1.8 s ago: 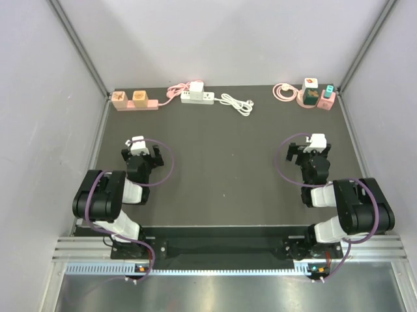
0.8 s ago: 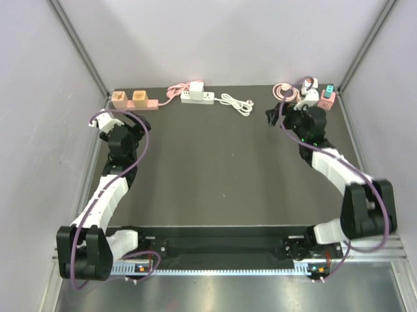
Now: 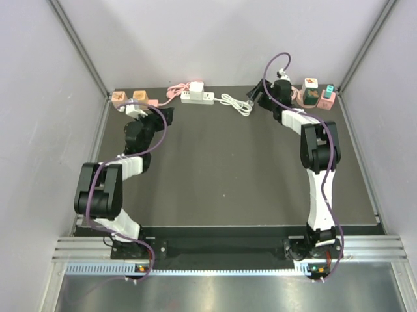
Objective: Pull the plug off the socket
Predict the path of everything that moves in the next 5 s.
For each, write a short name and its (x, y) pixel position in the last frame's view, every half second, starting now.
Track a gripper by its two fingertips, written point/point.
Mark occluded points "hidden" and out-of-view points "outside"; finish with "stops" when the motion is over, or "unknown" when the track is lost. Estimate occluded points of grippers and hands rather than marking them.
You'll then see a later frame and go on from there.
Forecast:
white power strip: (197, 98) (197, 98) (199, 100) (202, 113) (205, 127) (206, 130) stops
white cube plug: (196, 90) (196, 90) (198, 92) (201, 105) (203, 118) hidden hidden hidden hidden hidden (200, 124)
robot's left gripper: (162, 112)/(173, 107) (170, 114)/(178, 112) (174, 115)/(182, 113) (190, 101)/(206, 102) (193, 108)/(210, 110) (198, 113)/(212, 111) (194, 122)/(211, 120) (195, 122)/(213, 120) (196, 125)/(211, 123) (198, 128)/(212, 127) (192, 128)/(206, 126)
robot's right gripper: (247, 95)/(258, 101) (246, 106)/(253, 110) (247, 111)/(247, 111) (251, 134)/(251, 134) (246, 156)/(254, 157) (240, 109)/(255, 111) (235, 123)/(248, 125) (232, 124)/(245, 125) (230, 124)/(243, 125) (221, 127)/(230, 128) (218, 128)/(226, 129)

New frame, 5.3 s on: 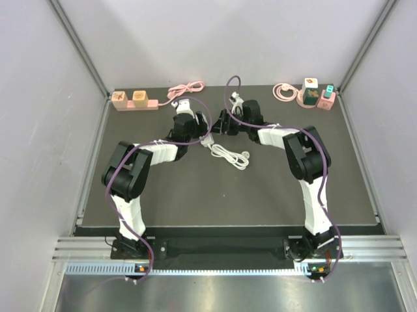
white cube plug: (199, 123) (199, 123) (198, 123) (193, 126) (192, 126) (191, 126) (191, 127) (189, 129) hidden (190, 127) hidden
robot's right gripper: (209, 131)/(216, 131) (206, 134)/(212, 134) (208, 134)/(209, 135) (205, 136)/(207, 137) stops

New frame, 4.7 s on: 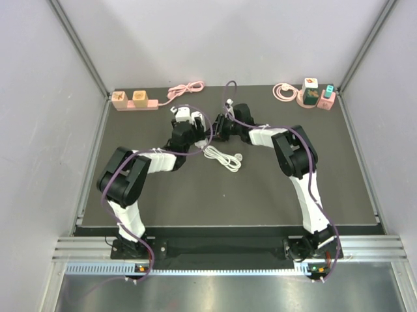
white cube plug: (194, 127) hidden hidden (199, 130) (197, 184) (196, 192) stops
robot's left gripper: (190, 128)/(203, 127) (186, 125)/(199, 121) (199, 97)/(213, 94) (193, 124)/(207, 122) (189, 185)/(204, 183) (186, 194)/(202, 193) (184, 191)/(207, 191) (180, 167)/(201, 166) (161, 136)/(177, 127) (169, 122)/(173, 114) (165, 111)/(168, 99)
robot's right gripper: (204, 136)/(206, 137) (202, 133)/(204, 134) (204, 133)/(207, 134) (203, 133)/(205, 134) (203, 132)/(205, 134) (203, 133)/(205, 134) (202, 134)/(204, 135) (202, 133)/(207, 135) (214, 127)/(228, 127) (230, 114)/(244, 117) (228, 112)/(240, 115)

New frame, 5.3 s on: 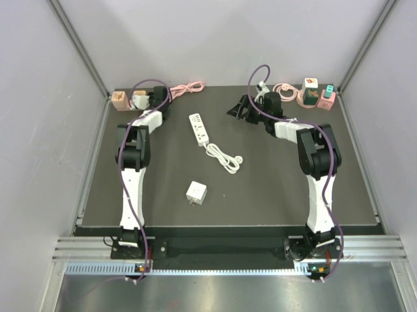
pink power strip: (137, 105) (140, 108) (147, 116) (150, 121) (151, 122) (151, 123) (151, 123) (151, 126) (152, 131) (151, 124) (151, 119)
orange cube plug: (140, 99) (142, 101) (148, 111) (151, 117) (152, 119) (152, 120) (152, 121) (151, 126) (152, 133) (154, 129) (154, 126)
peach cube plug: (119, 99) (122, 101) (131, 105) hidden hidden hidden hidden hidden hidden (133, 112) (133, 109)
robot's left gripper: (161, 108)/(162, 98) (163, 105)/(163, 105) (166, 128)/(166, 128) (161, 130)/(172, 121) (142, 128)/(154, 114) (148, 129)/(158, 115) (149, 127)/(157, 116) (148, 134)/(156, 123) (148, 140)/(156, 130) (150, 135)/(158, 125) (150, 132)/(159, 123)
robot's right gripper: (228, 113)/(240, 116) (226, 112)/(239, 115) (212, 107)/(225, 108) (185, 97)/(196, 96) (170, 120)/(179, 118) (169, 127)/(178, 126) (165, 131)/(174, 129) (164, 130)/(172, 129) (160, 134)/(166, 133) (159, 136)/(163, 135) (160, 134)/(162, 134)

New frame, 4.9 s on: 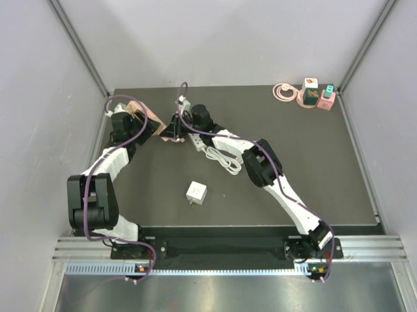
pink power strip: (151, 120) (149, 117) (151, 115) (150, 114) (158, 116) stops
orange cube plug: (155, 127) (153, 124) (152, 120) (151, 122) (149, 117) (157, 144) (170, 182) (175, 188) (172, 188) (168, 189) (163, 191)
peach cube plug: (134, 110) (131, 108) (133, 104) (130, 104) (142, 104) stops
robot's left gripper: (151, 133)/(159, 124) (148, 131)/(156, 121) (146, 127)/(154, 116) (146, 130)/(153, 120) (143, 99)/(149, 87) (141, 151)/(152, 142) (165, 195)/(177, 189) (168, 192)/(179, 185) (159, 187)/(177, 176) (134, 140)/(152, 127) (129, 125)/(141, 110)
robot's right gripper: (160, 135)/(162, 135) (159, 132)/(162, 132) (158, 129)/(160, 128) (158, 130)/(161, 130) (166, 129)/(169, 130) stops

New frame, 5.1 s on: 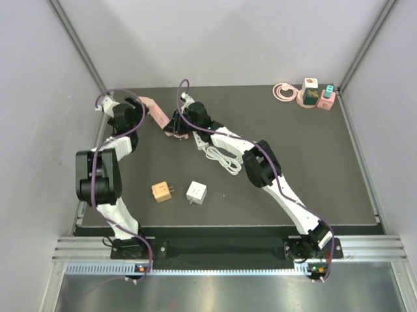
pink power strip: (160, 117) (160, 117) (159, 118) (157, 120) (159, 116) (163, 119) (171, 123) (173, 124) (173, 124) (177, 125) (176, 128)
peach cube plug: (143, 105) (142, 106) (140, 107) (139, 107) (142, 104) (145, 109) (153, 114) (156, 117) (156, 117) (155, 117) (149, 165)
robot's left gripper: (132, 120)/(143, 105) (137, 111)/(144, 100) (135, 113)/(141, 104) (136, 112)/(145, 104) (138, 118)/(144, 107) (139, 112)/(148, 104) (152, 120)/(161, 113) (151, 119)/(160, 112) (150, 124)/(158, 115) (151, 122)/(162, 115) (139, 173)/(153, 167)
robot's right gripper: (165, 130)/(168, 130) (165, 130)/(168, 130) (164, 132)/(167, 132) (164, 136)/(168, 135) (167, 137)/(171, 136) (164, 134)/(169, 132) (165, 120)/(170, 118) (164, 119)/(166, 118) (167, 118)/(170, 118) (170, 119)/(173, 119) (169, 122)/(173, 121)

